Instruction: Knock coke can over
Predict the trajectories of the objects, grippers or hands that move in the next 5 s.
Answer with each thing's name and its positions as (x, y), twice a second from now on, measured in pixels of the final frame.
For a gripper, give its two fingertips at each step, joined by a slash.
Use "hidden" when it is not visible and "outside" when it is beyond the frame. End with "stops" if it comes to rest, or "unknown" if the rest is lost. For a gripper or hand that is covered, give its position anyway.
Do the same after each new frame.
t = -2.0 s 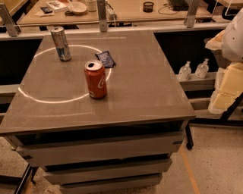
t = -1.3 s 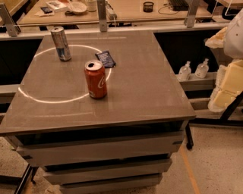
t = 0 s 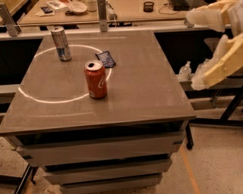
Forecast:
robot gripper: (188, 17)/(195, 85) (171, 23)/(178, 85) (169, 28)/(172, 88) (167, 38)/(166, 95) (161, 48)/(159, 101) (154, 57)/(152, 105) (145, 62)/(143, 107) (136, 63)/(135, 107) (128, 64)/(126, 108) (118, 65)/(116, 107) (108, 65)/(106, 107)

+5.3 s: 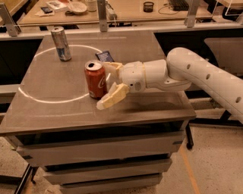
red coke can: (96, 80) (95, 80) (92, 83) (92, 82) (93, 72) (97, 56) (100, 52) (101, 54) (103, 60) (104, 67) (107, 72)
robot gripper: (102, 66)/(99, 106) (96, 67)/(91, 103) (88, 71)/(84, 93) (87, 70)/(84, 90) (88, 60)/(85, 80) (91, 48)/(92, 66) (93, 46)/(96, 63) (94, 49)/(99, 66) (96, 55)/(101, 72) (97, 62)/(104, 79) (100, 67)/(107, 84)

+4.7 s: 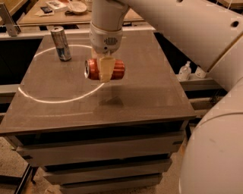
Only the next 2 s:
red coke can: (105, 69) (107, 74) (108, 78) (107, 81) (106, 82)
robot gripper: (98, 64)/(104, 81) (100, 69)/(107, 85) (101, 73)/(108, 89) (100, 76)/(107, 93) (99, 77)/(106, 94)

